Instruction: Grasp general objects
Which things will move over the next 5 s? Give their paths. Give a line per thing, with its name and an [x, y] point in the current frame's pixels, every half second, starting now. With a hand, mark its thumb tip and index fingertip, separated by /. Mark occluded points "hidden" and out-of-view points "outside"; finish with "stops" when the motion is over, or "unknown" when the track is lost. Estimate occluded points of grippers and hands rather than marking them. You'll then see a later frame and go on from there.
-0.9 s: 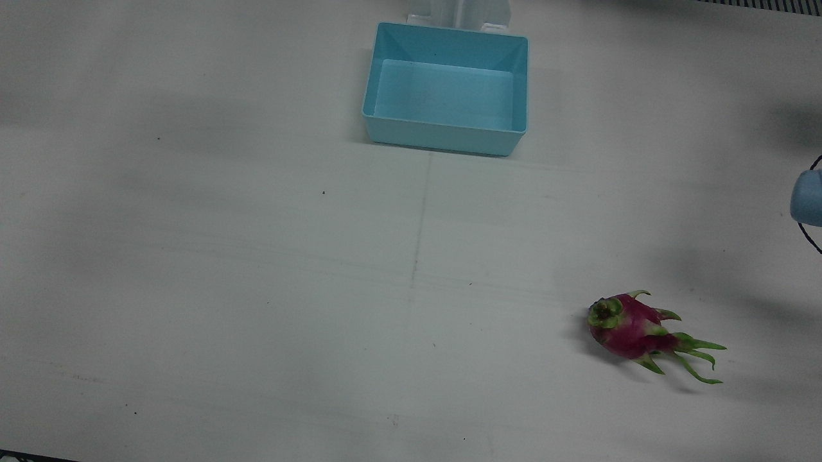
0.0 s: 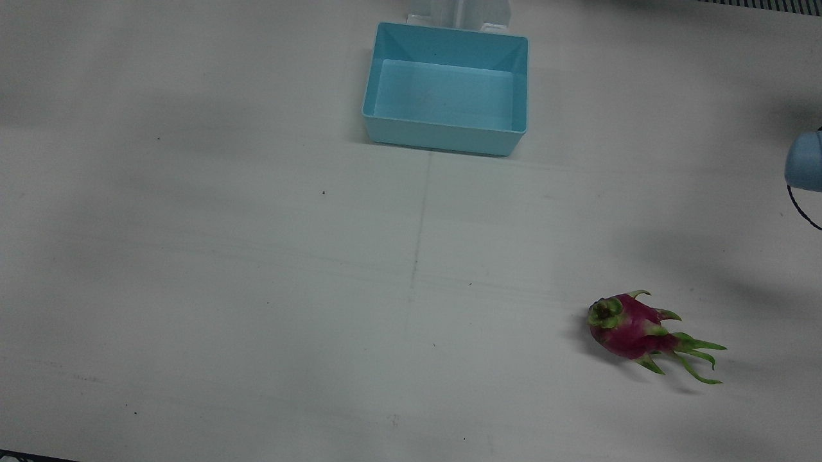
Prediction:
pink dragon fruit: [637, 330] [637, 330] [637, 330] [637, 330] [637, 330] [637, 332] [636, 338] [634, 336] [630, 323] [607, 286] [542, 202]
white five-fingered robot hand: outside [713, 272]/[710, 413] [667, 270]/[656, 397] [622, 268]/[602, 380] [610, 269]/[587, 368] [608, 273]/[584, 364] [617, 280]/[599, 373] [618, 282]/[610, 373] [604, 276]/[615, 361] [579, 243]/[592, 324] [522, 164]/[516, 236]

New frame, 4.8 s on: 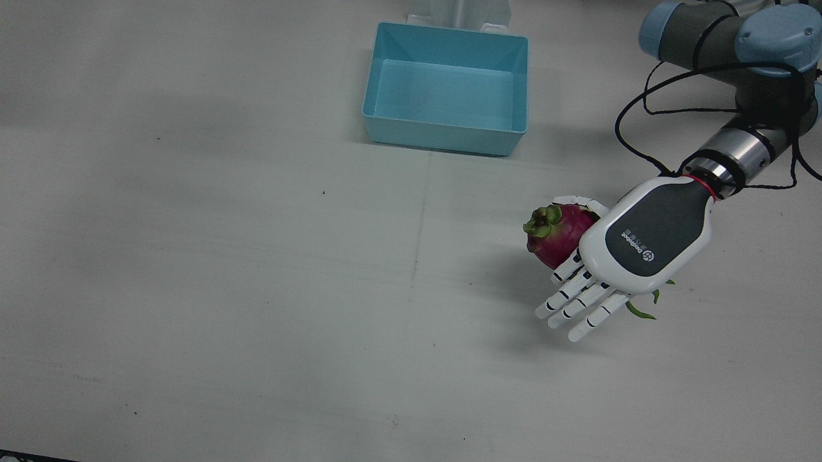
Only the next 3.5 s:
pink dragon fruit: [575, 243] [493, 142] [411, 42] [432, 31] [460, 30] [461, 35] [441, 63] [421, 90]
white five-fingered robot hand: [554, 200]/[554, 280] [475, 109]/[460, 170] [396, 18]/[367, 59] [426, 0]/[392, 48] [460, 0]/[424, 46] [466, 0]/[424, 46] [455, 0]/[400, 65] [444, 0]/[375, 83]

